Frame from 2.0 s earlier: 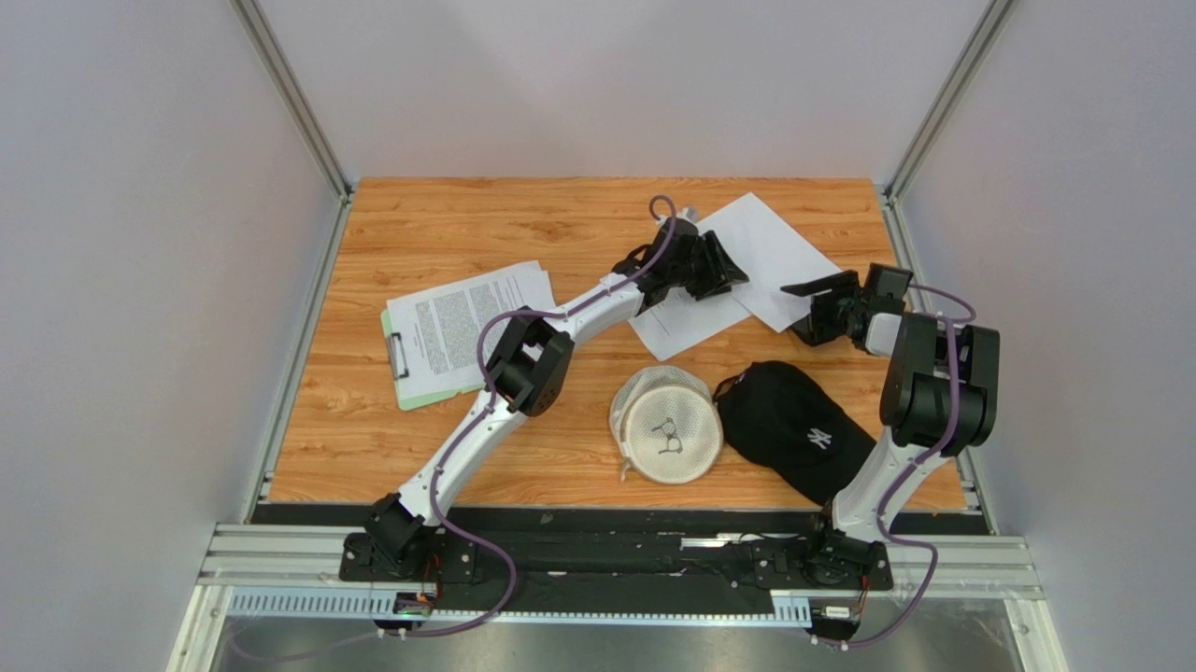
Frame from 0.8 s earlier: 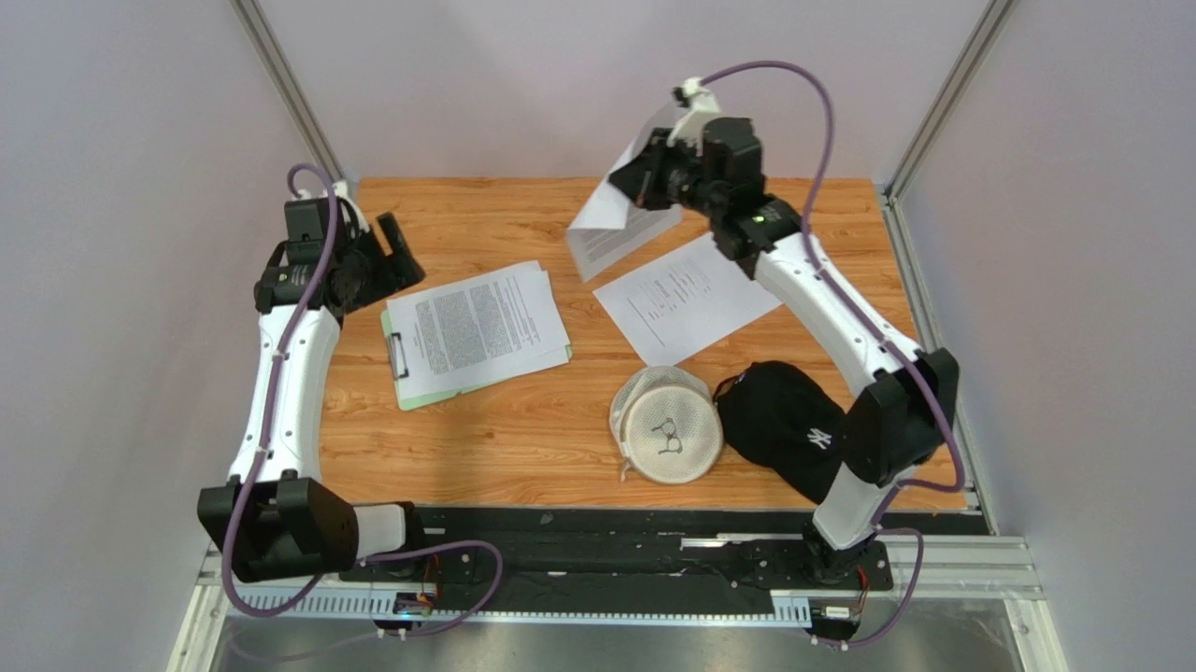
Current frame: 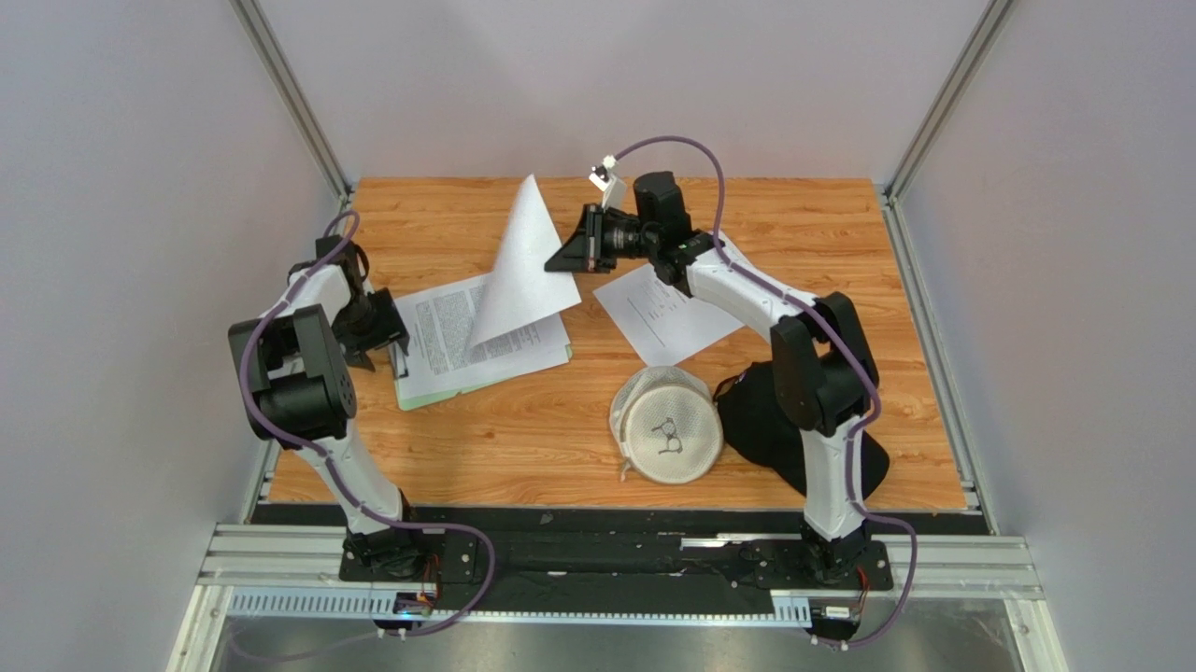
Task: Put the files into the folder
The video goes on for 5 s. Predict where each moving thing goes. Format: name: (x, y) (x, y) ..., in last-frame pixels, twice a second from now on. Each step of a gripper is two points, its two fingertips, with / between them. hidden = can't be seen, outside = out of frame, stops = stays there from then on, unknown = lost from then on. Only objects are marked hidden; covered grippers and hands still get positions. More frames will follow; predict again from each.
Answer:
white sheet with blank side: (521, 273) (503, 313) (499, 321) (501, 319) (504, 317) (506, 314) (508, 315) (510, 322) stops
green clipboard folder with papers: (476, 334) (476, 334) (478, 334) (478, 334) (480, 334) (495, 340) (502, 343) (504, 343) (510, 341) stops
robot's left gripper: (374, 368)/(404, 353) (380, 359)/(405, 351) (385, 356)/(420, 348) (388, 351)/(410, 347) (400, 348)/(409, 346) (405, 360)/(430, 354) (413, 362)/(428, 359) (416, 362)/(428, 359) (424, 361)/(436, 358) stops
robot's right gripper: (546, 267)/(546, 267) (555, 295)/(555, 295) (561, 305)/(561, 305) (562, 306)/(562, 306) (566, 305)/(566, 305) (565, 297)/(565, 297) (567, 299)/(567, 299) (568, 308)/(568, 308) (573, 316)/(573, 316) (571, 319)/(571, 319) (562, 314)/(571, 315)

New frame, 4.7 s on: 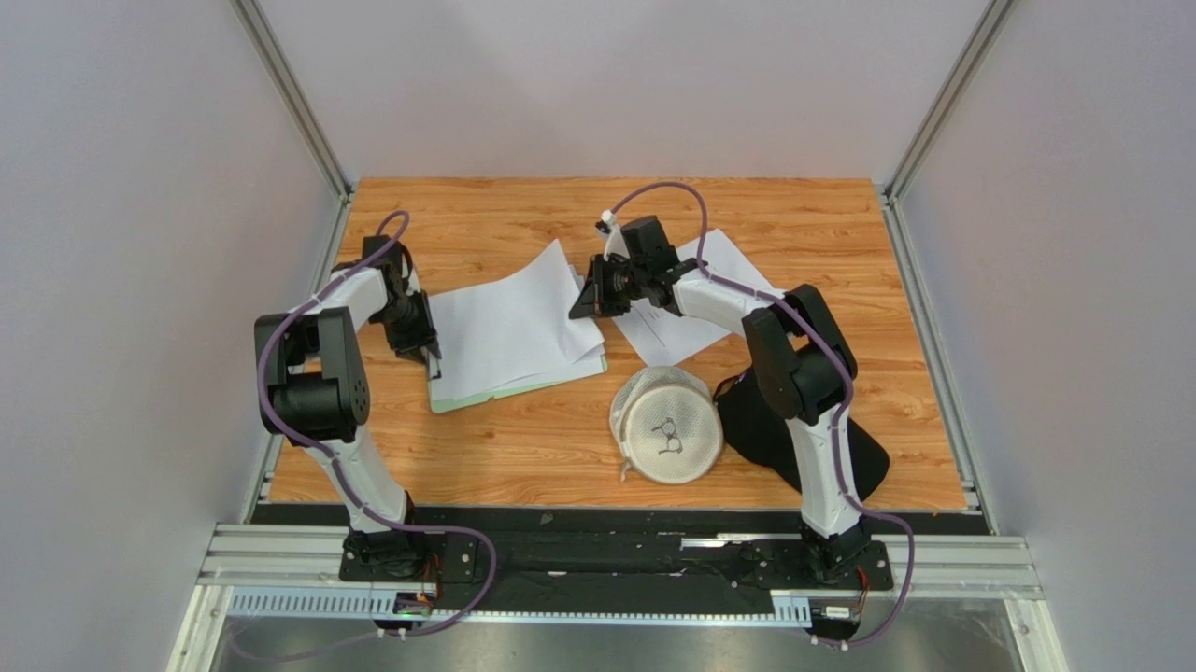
robot's left gripper: (428, 359)/(439, 355) (429, 359)/(440, 355) (434, 357)/(445, 353) (436, 356)/(446, 351) (440, 353)/(449, 348) (440, 352)/(449, 347) (439, 353)/(448, 348) (428, 355)/(438, 351) (382, 328)/(428, 312) (627, 240)/(658, 238) (663, 281)/(691, 269)
robot's right gripper: (570, 316)/(571, 316) (556, 313)/(570, 315) (576, 326)/(576, 326) (577, 326)/(577, 326) (578, 324)/(578, 324) (575, 325)/(575, 325) (565, 331)/(565, 331) (543, 326)/(564, 323) (623, 263)/(661, 266) (729, 259)/(767, 269) (741, 261)/(778, 264)

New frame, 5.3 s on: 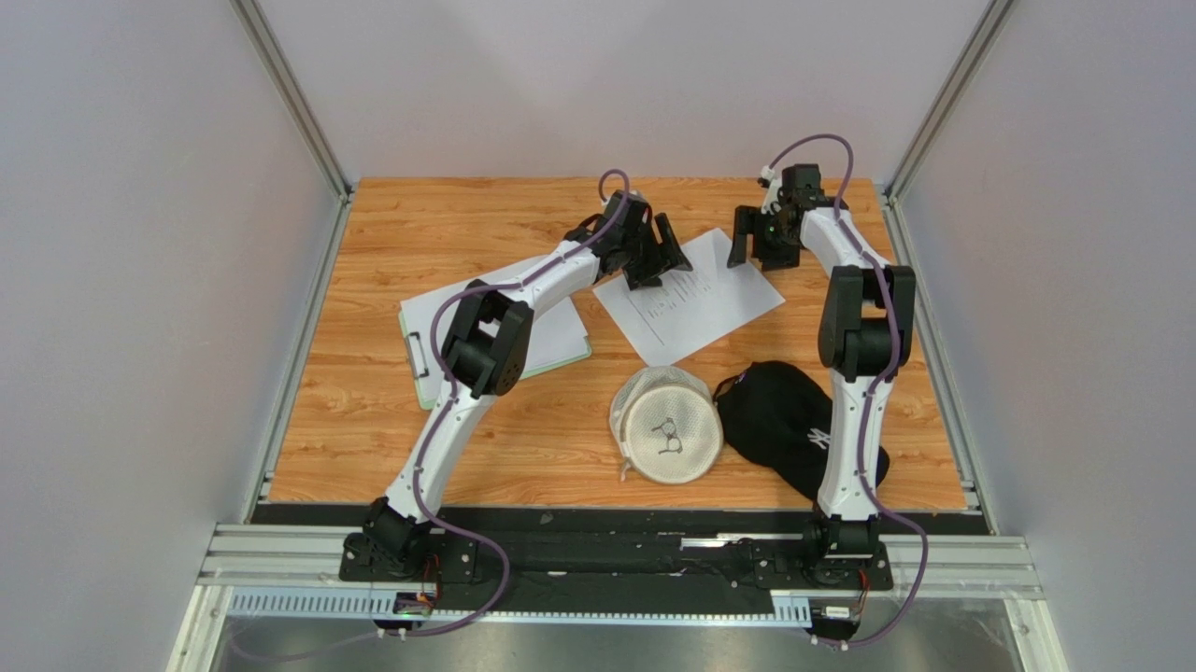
white sheet with short text lines: (688, 299) (673, 302) (678, 302) (686, 303) (688, 301) (691, 263) (548, 232) (512, 306) (528, 327) (518, 309) (508, 314)
robot's left gripper: (664, 283)/(691, 269) (666, 283)/(694, 268) (668, 284)/(695, 268) (671, 285)/(698, 271) (671, 286)/(699, 271) (620, 266)/(658, 256) (380, 318)/(424, 296) (388, 358)/(421, 342) (397, 363)/(430, 348) (402, 359)/(430, 348) (415, 357)/(427, 352)
robot's right gripper: (730, 266)/(763, 269) (711, 278)/(738, 286) (725, 279)/(746, 302) (725, 273)/(742, 289) (727, 279)/(738, 287) (742, 229)/(742, 229) (531, 215)/(531, 215) (552, 266)/(552, 266) (566, 290)/(566, 290) (553, 269)/(553, 269) (545, 272)/(545, 272)

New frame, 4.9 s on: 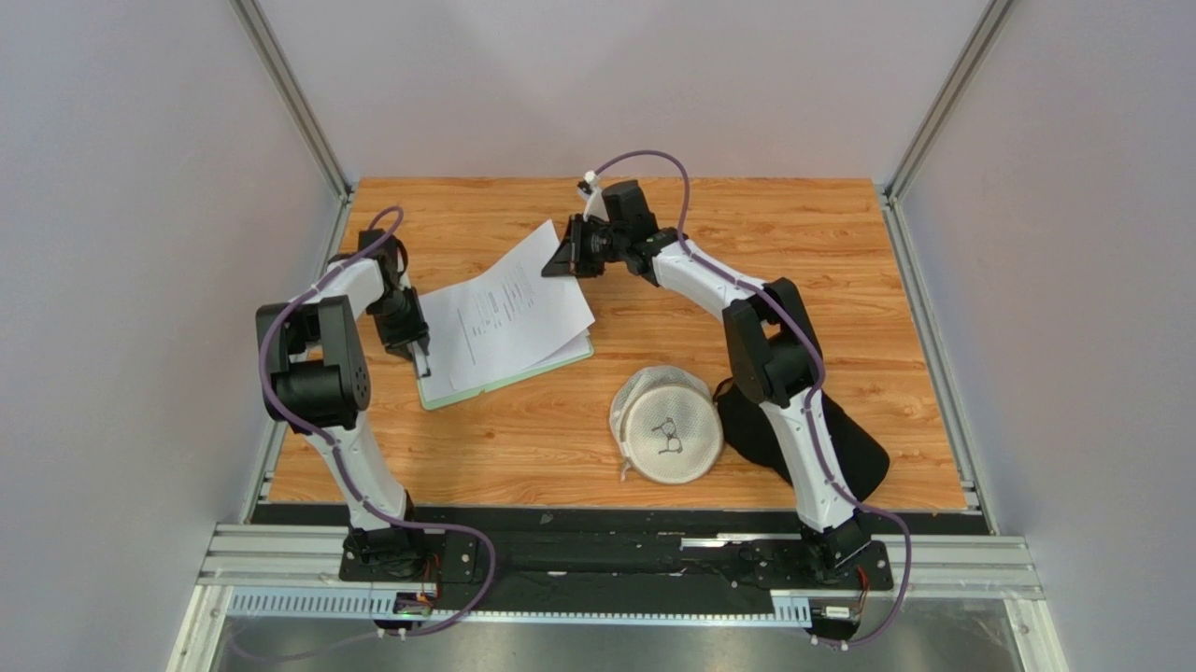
white sheet with blank side: (503, 329) (505, 329) (505, 329) (505, 330) (510, 330) (518, 330) stops
green clipboard folder with papers: (499, 332) (501, 332) (501, 332) (501, 332) (508, 332) (516, 332) (525, 334) (524, 333) stops
robot's left gripper: (414, 357)/(426, 352) (405, 361)/(432, 353) (408, 360)/(432, 353) (417, 356)/(430, 353) (425, 355)/(436, 351) (432, 353)/(443, 349) (440, 352)/(450, 348) (438, 353)/(449, 348) (433, 351)/(444, 347) (425, 325)/(457, 314) (518, 379)/(544, 375)
robot's right gripper: (545, 273)/(545, 273) (545, 276)/(545, 276) (544, 274)/(544, 274) (543, 276)/(543, 276) (550, 291)/(550, 291) (560, 287)/(560, 287) (561, 297)/(561, 297) (563, 304)/(563, 304) (556, 303)/(566, 306) (576, 265)/(610, 264) (603, 311)/(634, 309)

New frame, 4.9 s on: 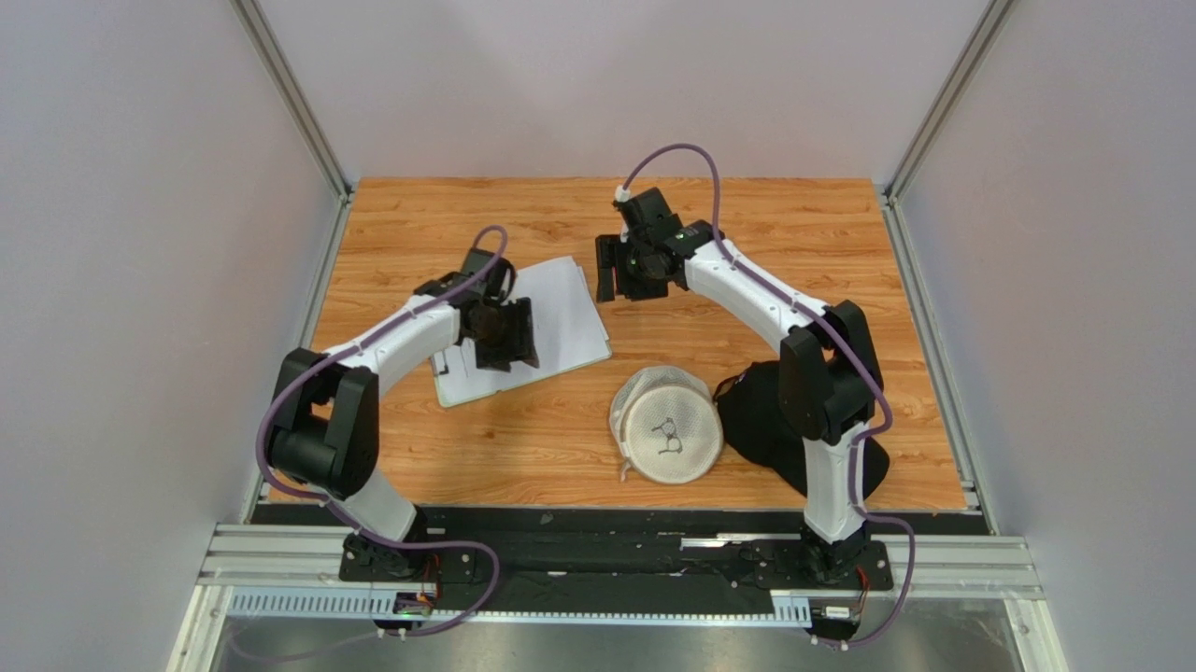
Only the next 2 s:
robot's left gripper: (509, 367)/(535, 362) (494, 403)/(515, 398) (457, 406)/(476, 396) (414, 287)/(439, 268) (512, 237)/(559, 242)
robot's right gripper: (601, 299)/(632, 297) (639, 306)/(673, 304) (648, 310)/(682, 308) (649, 310)/(685, 307) (718, 304)/(772, 303)

